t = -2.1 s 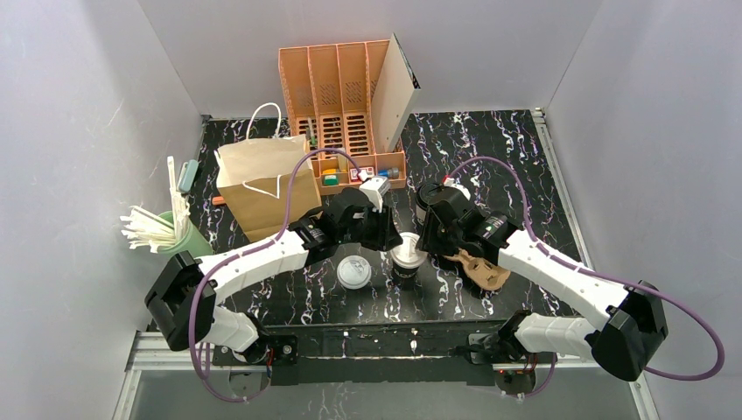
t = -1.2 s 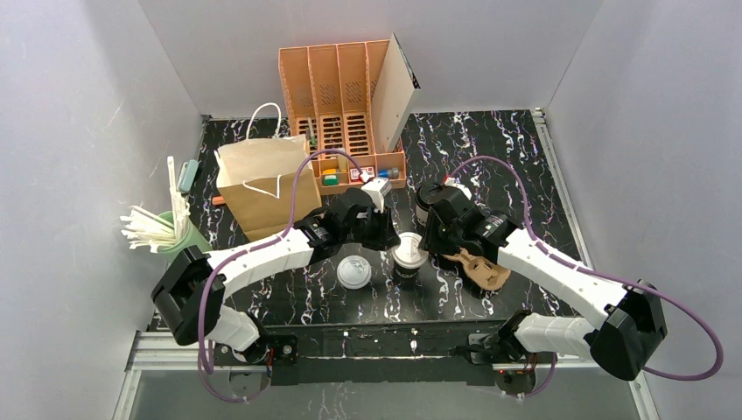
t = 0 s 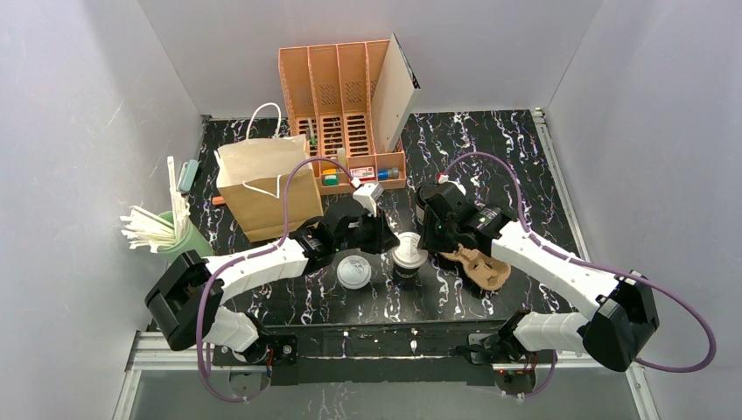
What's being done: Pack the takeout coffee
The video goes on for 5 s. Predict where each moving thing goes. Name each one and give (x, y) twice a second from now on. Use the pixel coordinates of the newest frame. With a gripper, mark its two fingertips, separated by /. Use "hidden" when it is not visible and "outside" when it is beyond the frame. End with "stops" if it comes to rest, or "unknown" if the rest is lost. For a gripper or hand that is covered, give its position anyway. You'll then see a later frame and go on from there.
black coffee cup with white lid: (408, 255) (408, 255) (408, 255) (408, 255) (408, 255) (408, 255) (408, 255) (408, 255) (410, 255) (424, 256) (435, 258)
left gripper: (400, 240)/(397, 246) (405, 240)/(401, 246) (401, 240)/(396, 250) (394, 246)/(385, 262) (391, 245)/(380, 264) (378, 237)/(367, 259) (373, 223)/(365, 244) (381, 223)/(373, 243) (393, 242)/(382, 261) (408, 245)/(396, 267) (419, 249)/(406, 272)
right gripper: (419, 242)/(424, 249) (415, 237)/(422, 243) (417, 217)/(425, 232) (415, 204)/(424, 229) (403, 204)/(412, 226) (388, 197)/(396, 218) (390, 197)/(399, 217) (400, 211)/(413, 231) (407, 207)/(418, 229) (414, 203)/(424, 227) (417, 200)/(427, 225)

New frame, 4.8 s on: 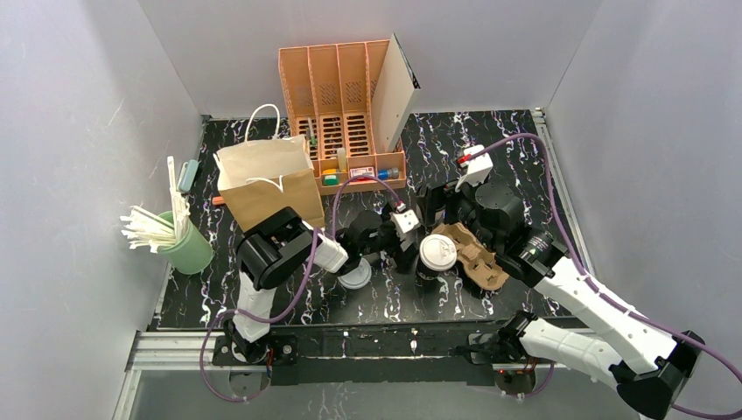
black coffee cup with white lid: (435, 258) (436, 260) (431, 260) (431, 260) (431, 260) (431, 260) (431, 260) (431, 260) (431, 259) (421, 257) (412, 254)
left gripper: (419, 248)/(406, 271) (420, 249)/(406, 273) (409, 249)/(395, 270) (401, 242)/(383, 264) (407, 243)/(389, 260) (422, 241)/(407, 252) (422, 242)/(409, 251) (415, 239)/(404, 247) (410, 232)/(399, 241) (409, 231)/(399, 238) (402, 228)/(393, 235)
right gripper: (417, 200)/(427, 225) (417, 200)/(427, 225) (417, 201)/(425, 225) (420, 217)/(427, 239) (434, 245)/(442, 256) (445, 250)/(453, 259) (444, 250)/(452, 260) (444, 250)/(453, 259) (441, 250)/(450, 259) (430, 248)/(439, 256) (416, 242)/(428, 248)

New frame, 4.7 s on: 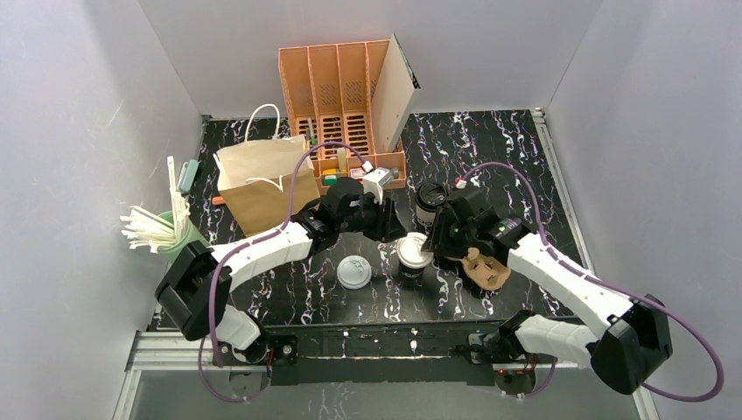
left gripper: (407, 232)/(398, 239) (398, 224)/(390, 232) (404, 226)/(396, 233) (404, 235)/(395, 242) (402, 243)/(393, 250) (400, 247)/(393, 256) stops

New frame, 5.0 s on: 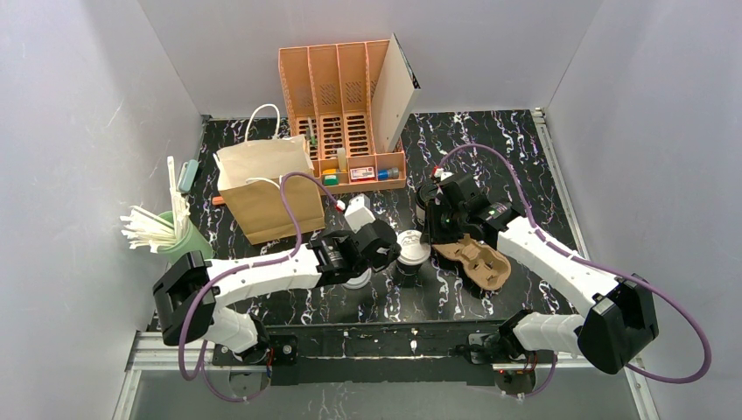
left gripper: (401, 248)/(394, 259) (401, 248)/(395, 258) (402, 247)/(397, 256) (383, 201)/(385, 229) (353, 153)/(362, 197) (306, 134)/(318, 179) (282, 138)/(291, 184) (277, 138)/(285, 183) (257, 133)/(266, 174) (243, 142)/(250, 171) (238, 164)/(243, 177)
right gripper: (421, 239)/(430, 244) (421, 238)/(430, 242) (421, 237)/(430, 241) (415, 242)/(431, 241) (406, 250)/(429, 242) (398, 258)/(425, 245) (397, 256)/(425, 244) (395, 254)/(425, 242) stops

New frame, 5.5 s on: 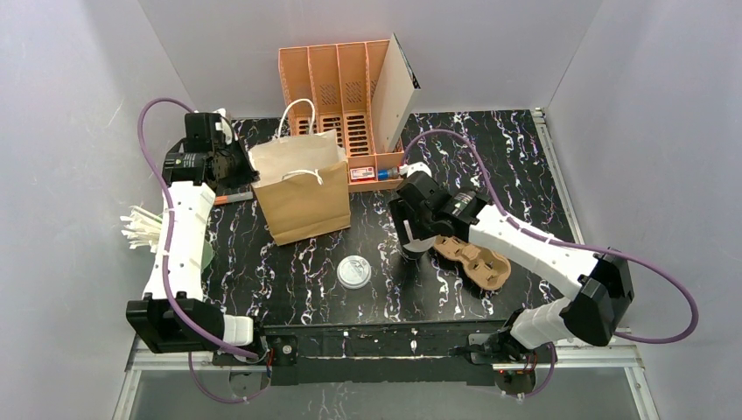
brown paper bag: (300, 188) (322, 213) (329, 218) (331, 218) (333, 218) (335, 219) (338, 219) (340, 219) (342, 219) stops
black coffee cup with white lid: (416, 239) (420, 226) (418, 221) (415, 218) (412, 216) (410, 213) (407, 211) (404, 208) (401, 206) (398, 203) (395, 201)
loose white cup lid: (354, 271) (356, 284) stops
left gripper: (254, 173)/(256, 179) (276, 196)/(277, 201) (283, 200)/(284, 205) (285, 200)/(286, 204) (288, 199)/(289, 204) (290, 198)/(291, 203) (293, 198)/(294, 203) (296, 197)/(296, 202) (298, 196)/(299, 201) stops
right gripper: (403, 244)/(434, 233) (407, 230)/(437, 221) (406, 226)/(435, 216) (404, 225)/(432, 213) (402, 224)/(429, 211) (400, 222)/(425, 208) (398, 221)/(422, 206) (396, 220)/(418, 203) (393, 219)/(415, 200) (391, 217)/(411, 198) (389, 216)/(408, 195)

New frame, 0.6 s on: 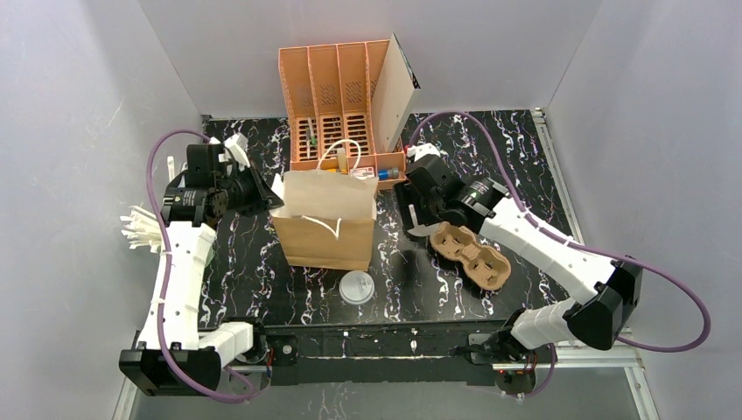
brown paper bag: (327, 218) (329, 218) (331, 218) (334, 219) (336, 219) (338, 219) (340, 219) (342, 219) (345, 219) stops
black coffee cup with white lid: (421, 223) (418, 220) (415, 218) (412, 215) (409, 213) (406, 210) (403, 208) (400, 205) (397, 203) (394, 200) (391, 198)
left gripper: (281, 201)/(282, 205) (283, 200)/(284, 205) (286, 199)/(287, 204) (288, 199)/(289, 204) (291, 198)/(292, 203) (294, 197)/(294, 202) (296, 197)/(297, 202) (299, 196)/(300, 201) (301, 196)/(302, 201) stops
right gripper: (408, 227)/(438, 218) (406, 226)/(435, 215) (404, 225)/(431, 213) (402, 223)/(428, 210) (400, 222)/(424, 208) (397, 221)/(421, 205) (395, 220)/(418, 202) (393, 218)/(414, 200) (391, 217)/(411, 197) (389, 216)/(407, 195) (387, 214)/(404, 192)

